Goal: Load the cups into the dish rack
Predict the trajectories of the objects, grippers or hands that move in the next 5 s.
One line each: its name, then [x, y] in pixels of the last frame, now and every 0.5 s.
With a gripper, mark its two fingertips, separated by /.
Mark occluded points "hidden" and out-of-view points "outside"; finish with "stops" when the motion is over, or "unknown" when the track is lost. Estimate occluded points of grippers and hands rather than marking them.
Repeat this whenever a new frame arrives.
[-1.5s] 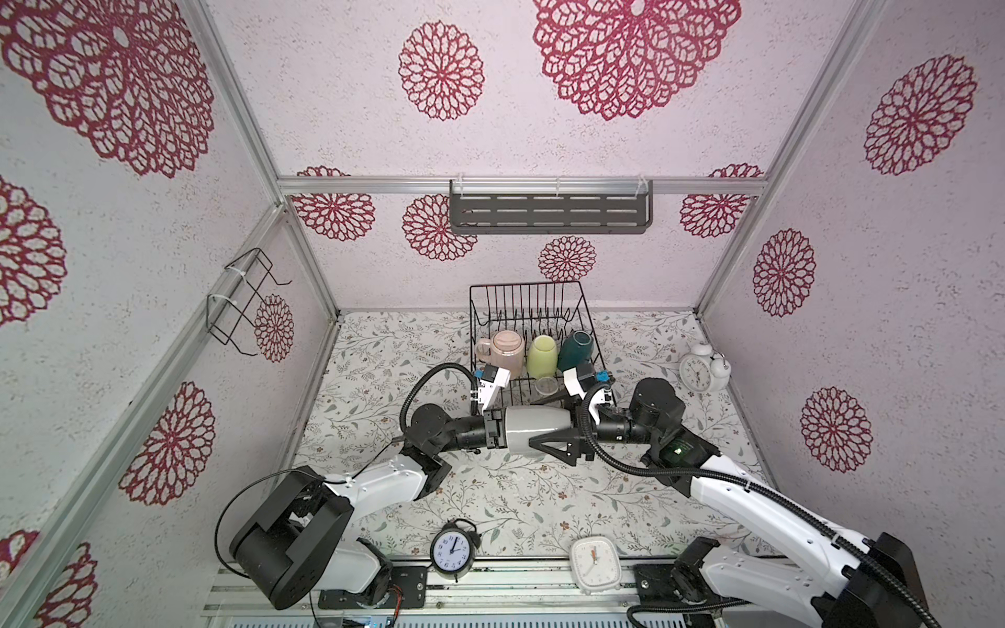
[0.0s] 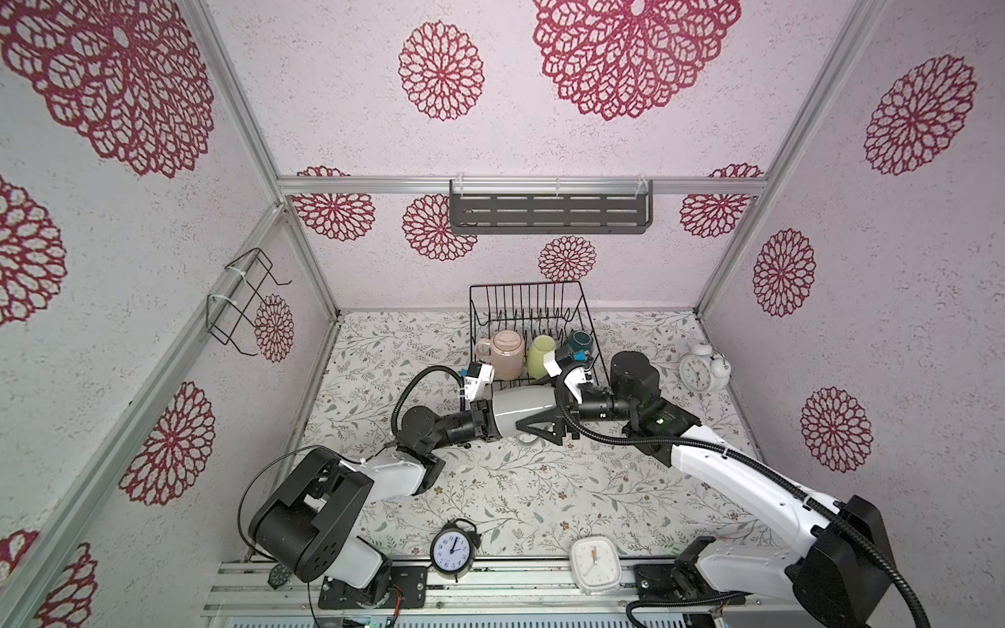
grey mug: [525, 410] [523, 396] [521, 382] [520, 378] [506, 374] [506, 384] [505, 390] stops
robot's left gripper: [532, 412]/[532, 411] [513, 405]/[510, 399] [481, 398]/[478, 389] [428, 404]/[445, 387] [400, 439]/[429, 416] [401, 450]/[431, 427] [403, 449]/[432, 426] [402, 450]/[431, 426] [397, 452]/[427, 428] [382, 438]/[416, 414] [377, 409]/[421, 401]
robot's right gripper: [521, 432]/[521, 400] [517, 427]/[519, 400] [519, 395]/[531, 372] [502, 382]/[521, 362] [493, 376]/[509, 351] [497, 392]/[510, 367] [497, 400]/[511, 376] [495, 402]/[511, 377] [491, 395]/[510, 369] [510, 376]/[538, 348] [642, 387]/[687, 389]

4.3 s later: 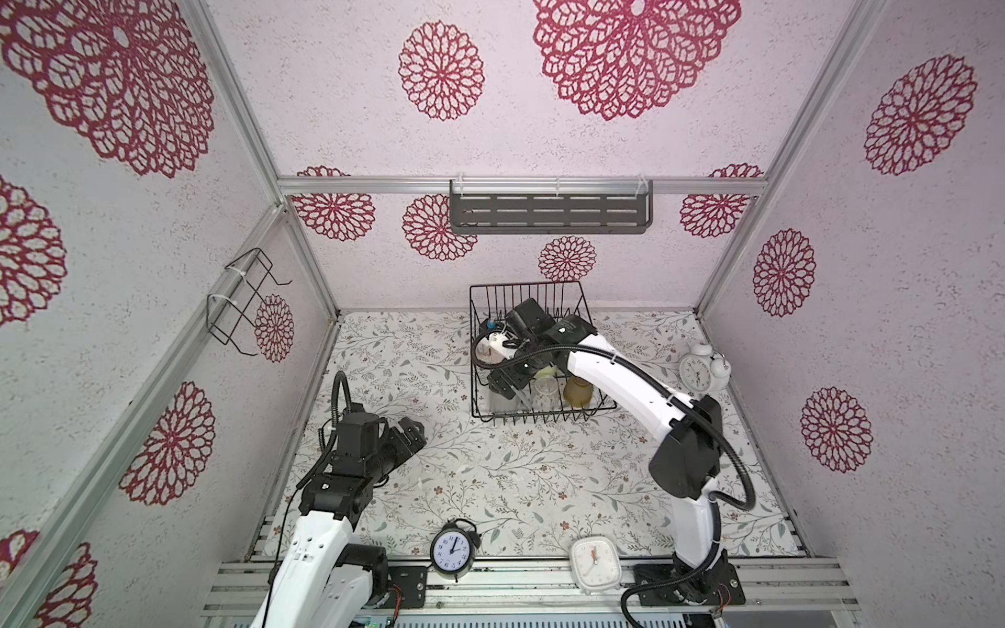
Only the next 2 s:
robot's left gripper: [391, 451]/[422, 427] [368, 421]/[409, 402] [382, 407]/[423, 408] [363, 391]/[404, 390] [349, 385]/[389, 380]
robot's right gripper: [491, 386]/[514, 359] [587, 368]/[629, 352] [666, 415]/[709, 427] [654, 405]/[695, 412] [655, 388]/[695, 394]

